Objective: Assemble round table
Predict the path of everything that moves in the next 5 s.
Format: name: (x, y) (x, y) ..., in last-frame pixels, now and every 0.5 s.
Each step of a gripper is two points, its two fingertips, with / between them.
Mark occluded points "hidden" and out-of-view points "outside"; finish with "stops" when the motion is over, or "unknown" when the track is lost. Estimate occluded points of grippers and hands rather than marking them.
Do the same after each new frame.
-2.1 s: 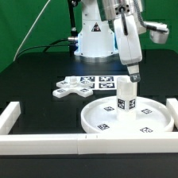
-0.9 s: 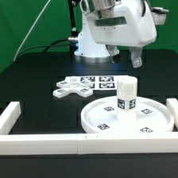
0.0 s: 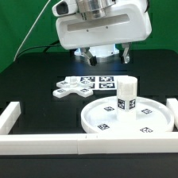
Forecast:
gripper: (94, 67)/(121, 65) (74, 71)/(98, 71) (67, 75)/(92, 73) (63, 77)/(88, 73) (61, 73)/(85, 70) (60, 76)/(83, 73) (60, 78)/(82, 77) (62, 77)/(84, 77) (62, 80)/(83, 80) stops

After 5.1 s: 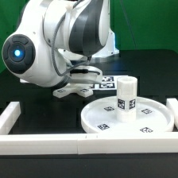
white cross-shaped table base: (74, 87) (73, 87) (71, 84) (65, 76) (55, 65) (48, 58) (43, 60) (43, 72) (43, 85) (48, 92) (33, 88)
gripper: (62, 81)/(82, 81) (68, 80)/(75, 80) (68, 80)/(75, 80) (60, 60)/(67, 59) (51, 50)/(59, 49) (43, 49)/(51, 47) (42, 57)/(50, 56) (43, 64)/(52, 64) (38, 78)/(47, 78) (47, 87)/(56, 87) (33, 86)/(42, 88)

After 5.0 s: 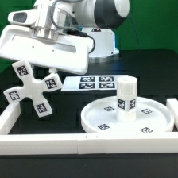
white cross-shaped table base: (33, 88) (43, 93) (48, 115) (49, 120) stops
gripper: (33, 86)/(42, 88) (41, 90)/(50, 91) (32, 88)/(59, 93) (32, 88)/(59, 93) (36, 77)/(66, 78) (23, 77)/(53, 79) (20, 77)/(51, 80) (35, 83)/(65, 81) (53, 87)/(81, 82) (34, 91)/(63, 86) (30, 99)/(59, 95)

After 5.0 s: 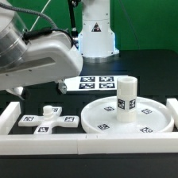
white cross-shaped table base: (49, 120) (49, 120) (49, 120) (48, 120) (49, 117) (54, 110) (59, 104) (61, 102) (61, 102) (61, 102) (62, 97)
gripper: (30, 99)/(59, 95) (41, 114)/(67, 112) (37, 110)/(62, 109) (39, 110)/(59, 109) (46, 108)/(53, 108) (56, 93)/(62, 92) (56, 92)/(63, 91) (59, 92)/(66, 92) (48, 93)/(70, 92) (50, 95)/(72, 94) (51, 96)/(72, 96)

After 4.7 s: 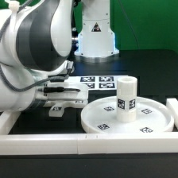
white cross-shaped table base: (61, 102) (62, 94) (63, 85) (64, 77) (59, 78) (53, 79) (50, 82) (50, 85) (48, 91) (44, 92) (40, 92)
gripper: (50, 96)/(72, 96) (56, 96)/(66, 96) (60, 89)/(67, 88) (61, 72)/(70, 71) (51, 73)/(60, 71) (42, 77)/(52, 76) (49, 80)/(58, 79) (49, 86)/(59, 87) (46, 92)/(55, 92) (42, 92)/(56, 93) (36, 91)/(63, 92)

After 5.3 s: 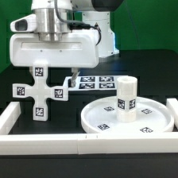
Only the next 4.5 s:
white cross-shaped table base: (40, 92) (41, 107) (39, 109) stops
gripper: (42, 85)/(69, 86) (47, 75)/(73, 74) (39, 75)/(67, 73) (15, 99)/(47, 96) (22, 95)/(54, 91) (11, 86)/(40, 83) (16, 73)/(45, 70) (14, 69)/(43, 66) outside/(1, 27) outside/(5, 31)

